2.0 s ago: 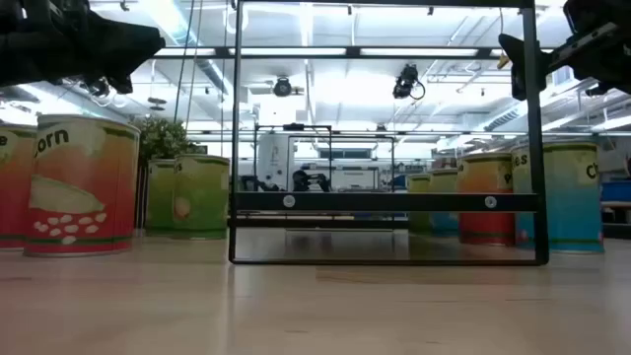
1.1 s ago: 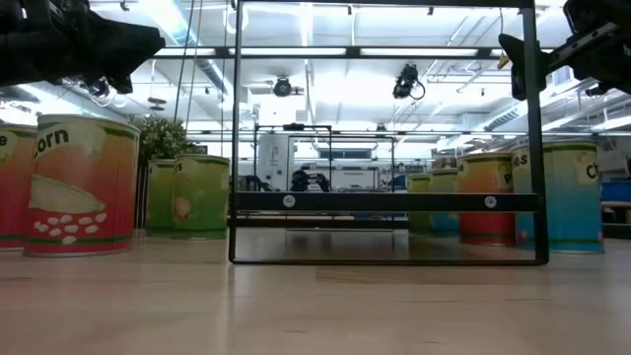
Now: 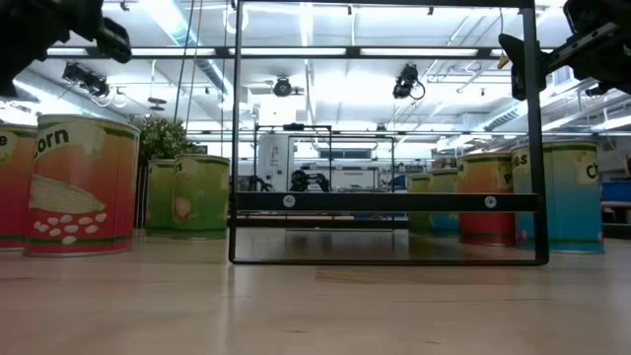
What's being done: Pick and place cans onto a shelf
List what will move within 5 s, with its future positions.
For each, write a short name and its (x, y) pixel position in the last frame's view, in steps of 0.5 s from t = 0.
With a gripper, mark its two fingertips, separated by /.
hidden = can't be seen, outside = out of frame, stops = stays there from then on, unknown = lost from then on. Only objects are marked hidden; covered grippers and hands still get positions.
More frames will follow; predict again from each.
robot's left gripper: outside (128, 9)/outside (172, 49)/(147, 17) (193, 108)/(185, 89) (210, 96)/(209, 81) (215, 87)/(216, 69) (167, 129)/(165, 125) (149, 73)/(134, 47) (84, 83)/(45, 53) (94, 124)/(42, 105) (100, 140)/(41, 122)
robot's right gripper: outside/(497, 41) outside/(497, 41) outside/(490, 36) outside/(490, 21) outside/(478, 38) (488, 16)/(468, 59) (472, 45)/(455, 83) (456, 42)/(441, 71) (447, 38)/(433, 67) (440, 42)/(427, 69) (440, 37)/(427, 66)

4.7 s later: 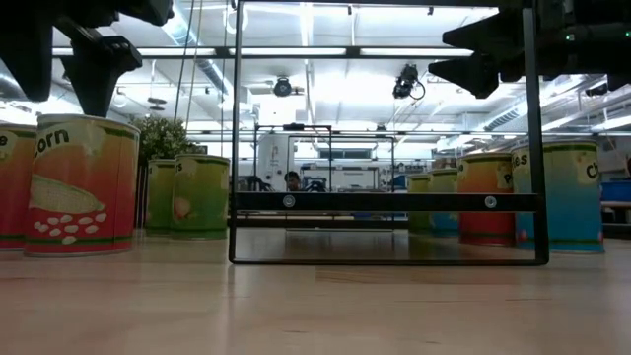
red corn can: (82, 185) (100, 183) (119, 182) (175, 147) (266, 121) (308, 162) (319, 169) (325, 171) stops
robot's left gripper: (98, 126)/(43, 103) (101, 151)/(38, 139) (124, 166)/(76, 159) (179, 117)/(162, 97) (269, 118)/(263, 106) (310, 159)/(299, 155) (310, 151)/(295, 161) (302, 141)/(296, 157) (324, 125)/(315, 134) (345, 115)/(348, 127) (333, 138)/(331, 160)
robot's right gripper: (440, 40)/(427, 68) (440, 36)/(427, 65) (439, 36)/(426, 64) (435, 44)/(424, 74) (433, 52)/(424, 84) stops

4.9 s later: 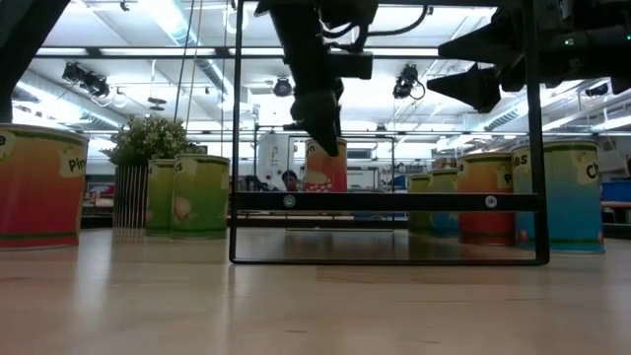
robot's left gripper: (337, 136)/(336, 156) (317, 136)/(316, 162) (317, 122)/(322, 132) (305, 96)/(317, 96) (297, 61)/(305, 47) (273, 73)/(284, 70) (244, 57)/(256, 52) (244, 52)/(252, 47) (244, 56)/(252, 50) stops
robot's right gripper: (436, 53)/(426, 85) (436, 53)/(426, 85) (437, 56)/(426, 88) (438, 58)/(428, 89) (433, 65)/(425, 95) (397, 102)/(413, 114) (401, 127)/(417, 136) (403, 163)/(422, 163) (418, 182)/(435, 177) (469, 181)/(480, 166) (469, 165)/(480, 155)

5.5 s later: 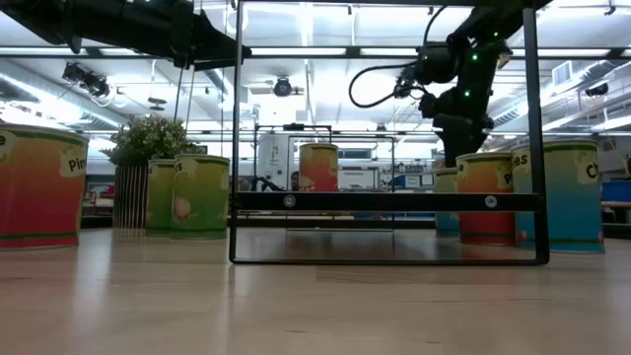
robot's right gripper: (448, 171)/(461, 167) (455, 173)/(469, 164) (442, 170)/(457, 166) (438, 170)/(454, 167) (445, 176)/(460, 172) (450, 177)/(467, 175) (451, 183)/(468, 180) (450, 183)/(468, 180) (451, 195)/(468, 192) (454, 203)/(469, 199) (445, 165)/(458, 164)

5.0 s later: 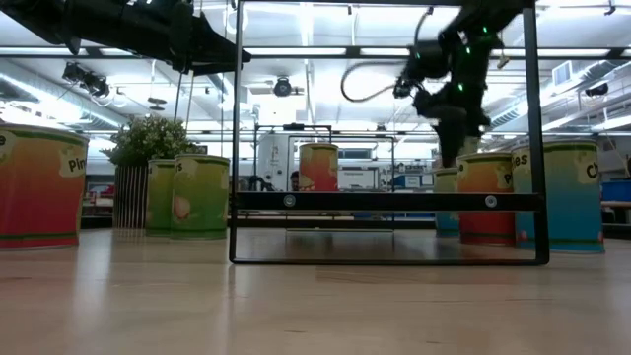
green oranges can: (456, 165) (408, 111) (362, 122) (346, 141) (346, 152) (345, 155) (339, 159) (315, 162) (309, 163) stops
robot's left gripper: (243, 66)/(251, 57) (243, 66)/(251, 57) (242, 68)/(251, 58) (242, 70)/(251, 61) (242, 71)/(250, 62) (242, 73)/(250, 64) (241, 76)/(249, 67) (240, 79)/(248, 71) stops
robot's right gripper: (445, 165)/(458, 164) (395, 107)/(404, 117) (351, 116)/(360, 127) (336, 146)/(342, 155) (340, 151)/(343, 160) (336, 124)/(342, 136) (388, 140)/(386, 136) (343, 156)/(354, 150) (335, 127)/(341, 116) (306, 124)/(306, 109) (312, 138)/(315, 118)

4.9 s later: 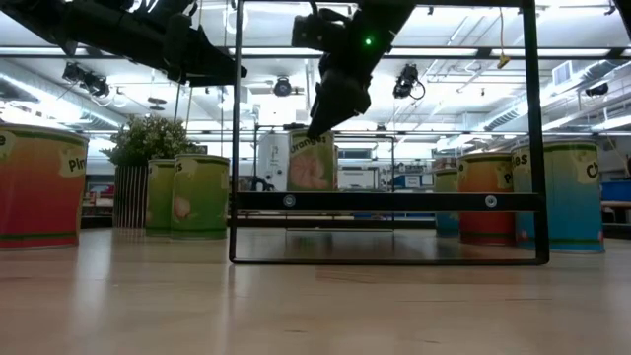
green fruit can: (200, 196) (200, 196) (200, 196) (200, 196) (200, 196) (200, 196) (200, 196) (200, 196) (203, 196) (246, 139) (302, 146)
robot's left gripper: (240, 81)/(248, 73) (233, 84)/(244, 76) (216, 94)/(221, 76) (176, 100)/(161, 47) (158, 108)/(155, 85) (198, 143)/(186, 139) (220, 156)/(205, 143) (217, 174)/(198, 167) (218, 188)/(202, 185) (260, 137)/(249, 123) (314, 147)/(304, 129)
robot's right gripper: (311, 136)/(314, 117) (320, 106)/(322, 91) (345, 98)/(345, 88) (373, 98)/(372, 90) (370, 86)/(370, 84) (365, 69)/(366, 73) (366, 71)/(368, 76) (367, 72)/(370, 78) stops

